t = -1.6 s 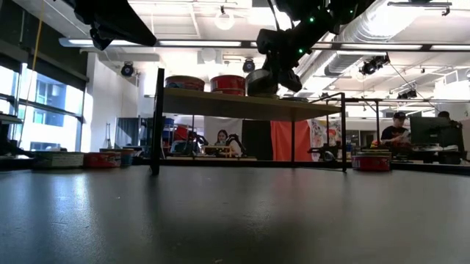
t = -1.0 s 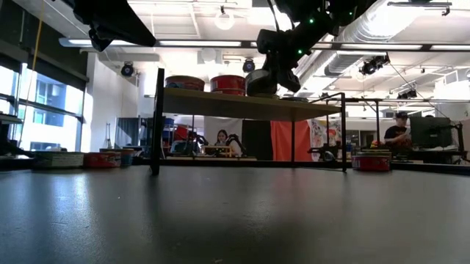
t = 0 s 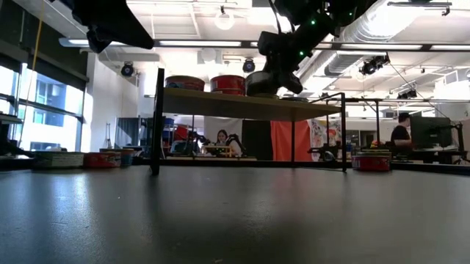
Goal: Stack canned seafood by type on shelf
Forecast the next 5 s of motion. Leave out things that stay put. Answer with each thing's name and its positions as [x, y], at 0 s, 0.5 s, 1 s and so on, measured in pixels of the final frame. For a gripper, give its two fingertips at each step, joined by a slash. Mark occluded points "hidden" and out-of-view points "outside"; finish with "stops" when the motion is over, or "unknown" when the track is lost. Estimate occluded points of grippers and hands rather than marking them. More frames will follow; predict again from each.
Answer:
left gripper: [151, 48]/[154, 43] [150, 50]/[153, 45] [149, 51]/[152, 46] [148, 53]/[151, 48] [148, 53]/[151, 48] [147, 50]/[150, 45] [132, 55]/[135, 51] [84, 96]/[87, 94] [49, 143]/[53, 142] [56, 152]/[60, 151] [55, 152]/[59, 152]
right gripper: [257, 88]/[260, 78] [255, 89]/[260, 77] [254, 89]/[259, 77] [252, 90]/[259, 76] [256, 92]/[262, 75] [264, 75]/[262, 66] [256, 48]/[254, 38] [250, 52]/[244, 38] [245, 73]/[242, 68] [244, 67]/[241, 62] [245, 66]/[242, 61]

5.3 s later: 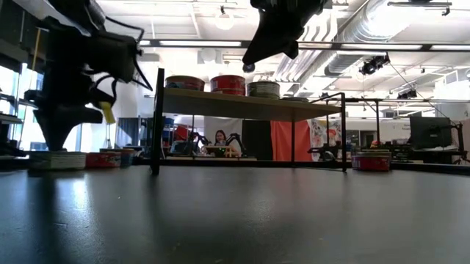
green tuna can: [57, 161] [12, 164] [8, 171] [161, 173] [243, 171] [254, 171] [254, 171] [252, 171] [247, 171] [238, 165] [242, 146]
left gripper: [54, 153]/[58, 152] [9, 150]/[10, 150] [3, 148]/[11, 148] [161, 150]/[169, 149] [214, 92]/[220, 90] [195, 125]/[199, 122] [195, 125]/[199, 121] [209, 138]/[215, 133] [218, 148]/[224, 144] [214, 156]/[220, 153] [195, 155]/[201, 152]
right gripper: [245, 65]/[242, 61] [258, 62]/[254, 57] [339, 54]/[334, 49] outside outside [303, 142]/[377, 154] [302, 172]/[385, 174] [299, 178]/[386, 179] [293, 176]/[384, 180] [273, 149]/[368, 167] [231, 83]/[320, 122]

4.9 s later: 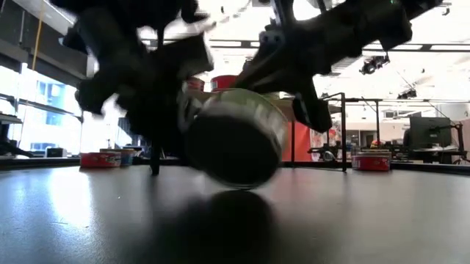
green tuna can: [235, 139] [269, 174] [271, 177] [271, 177] [271, 177] [270, 177] [267, 176] [263, 167] [254, 149] [232, 139] [204, 138]
left gripper: [200, 163]/[206, 159] [178, 125]/[183, 121] [217, 81]/[222, 76] [231, 117]/[236, 110] [238, 137]/[244, 131] [233, 148]/[239, 141] [231, 151]/[237, 146] [230, 151]/[235, 146] [216, 150]/[223, 145] [204, 154]/[210, 149] [178, 115]/[184, 110]
right gripper: [232, 88]/[324, 131] [228, 64]/[303, 85] [353, 128]/[402, 122] [353, 143]/[416, 128] [347, 165]/[389, 144] [330, 168]/[344, 169] [325, 171]/[339, 165] [321, 156]/[350, 150] [306, 125]/[370, 120] [262, 95]/[344, 106] [247, 80]/[315, 89]

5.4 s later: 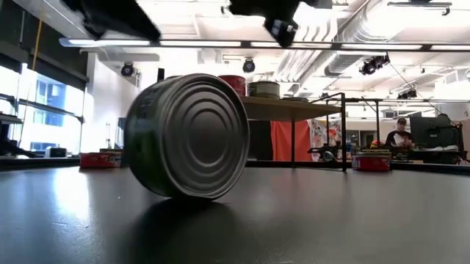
green tuna can: [187, 137] [178, 136] [199, 138] [195, 138] [166, 131] [203, 53] [273, 45] [297, 58] [296, 80] [292, 87] [290, 87]
left gripper: [155, 42]/[160, 36] [49, 14]/[54, 11] [48, 16]/[53, 13] [52, 20]/[57, 17] [54, 10]/[60, 7] outside outside outside outside outside outside
right gripper: [231, 12]/[285, 47] [231, 38]/[200, 23] [222, 74]/[178, 82] [235, 120]/[192, 104] [201, 128]/[169, 103] [223, 49]/[198, 39] [285, 41]/[272, 37] [302, 62]/[296, 53] [301, 82]/[296, 73] [297, 88]/[293, 79] [295, 89]/[292, 80]

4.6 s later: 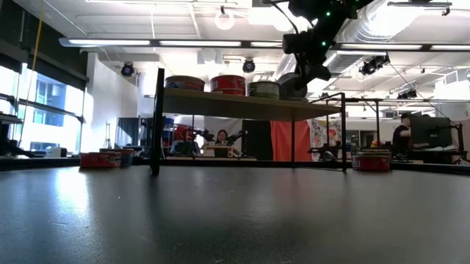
right gripper: [297, 89]/[293, 80] [295, 89]/[291, 80] [293, 89]/[290, 80] [292, 89]/[289, 81] [293, 89]/[290, 81] [293, 90]/[290, 81] [293, 92]/[292, 80] [294, 91]/[294, 77] [300, 89]/[298, 79] [302, 66]/[300, 62] [338, 67]/[333, 64]

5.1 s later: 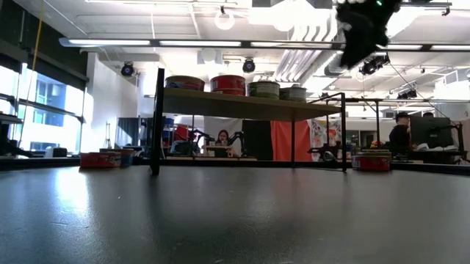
red seafood can: [371, 163] [371, 163] [371, 163] [371, 163] [376, 163] [382, 165] [380, 166] [370, 166] [357, 166] [345, 167] [322, 168]
right gripper: [347, 70]/[342, 66] [374, 115]/[368, 112] [393, 152]/[388, 150] [380, 155]/[376, 154] [382, 157]/[376, 156] [389, 157]/[382, 156] [378, 155]/[373, 154] [341, 147]/[337, 143] [334, 139]/[329, 136] [349, 150]/[343, 147] [326, 155]/[319, 153]

